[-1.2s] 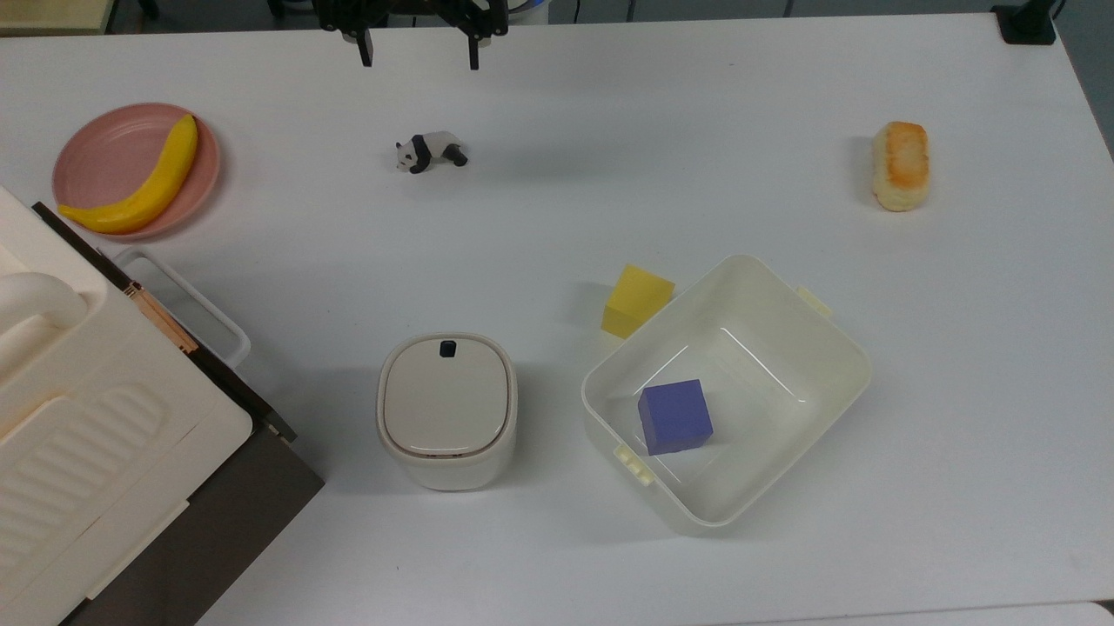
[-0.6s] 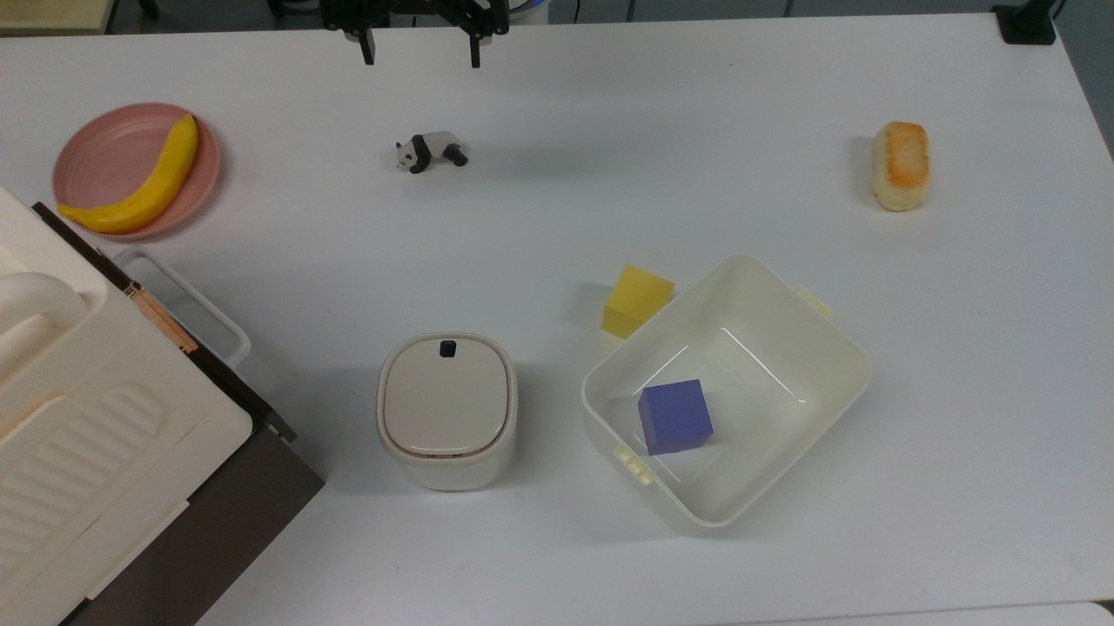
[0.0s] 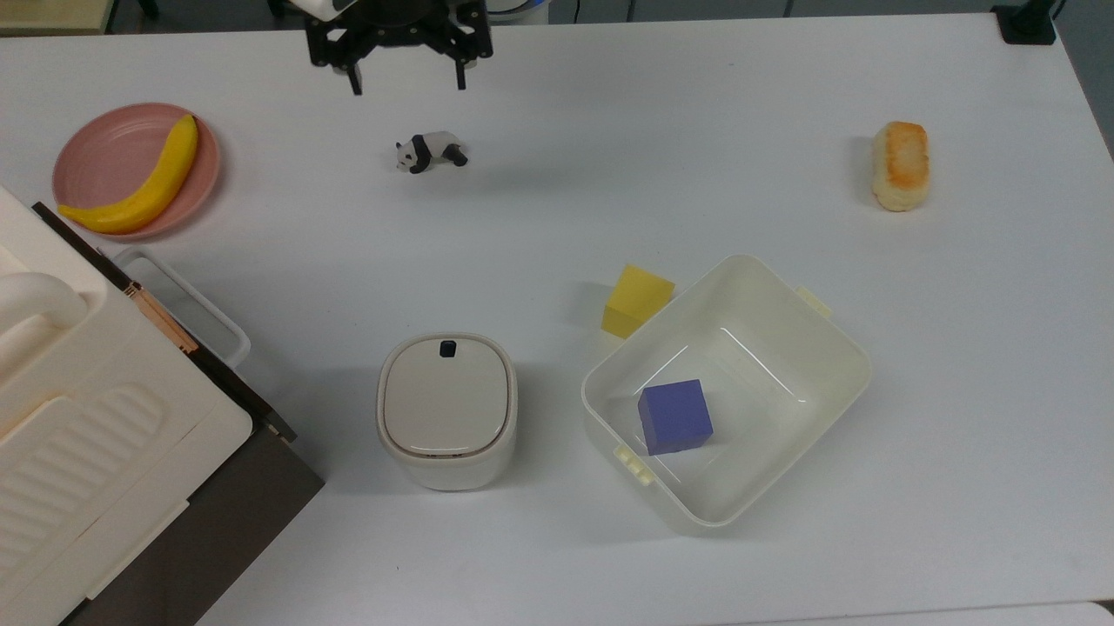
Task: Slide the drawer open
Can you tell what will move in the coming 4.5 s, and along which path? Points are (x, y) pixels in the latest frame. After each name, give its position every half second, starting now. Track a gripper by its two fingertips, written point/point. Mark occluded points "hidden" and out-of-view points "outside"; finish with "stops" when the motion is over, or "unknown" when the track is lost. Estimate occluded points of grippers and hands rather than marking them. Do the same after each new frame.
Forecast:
wooden drawer with white handle: (108, 374) (108, 374) (108, 374) (108, 374) (109, 373) (114, 369) (123, 361) (172, 323) (188, 310) (188, 309)
gripper: (363, 89)/(457, 85) (293, 134)/(385, 115) (215, 224)/(309, 207) (153, 289)/(242, 269) (190, 303)/(221, 294) (197, 301)/(209, 296) (207, 293)/(219, 289) (265, 251)/(275, 246) (287, 248)/(318, 235) (361, 189)/(436, 162)

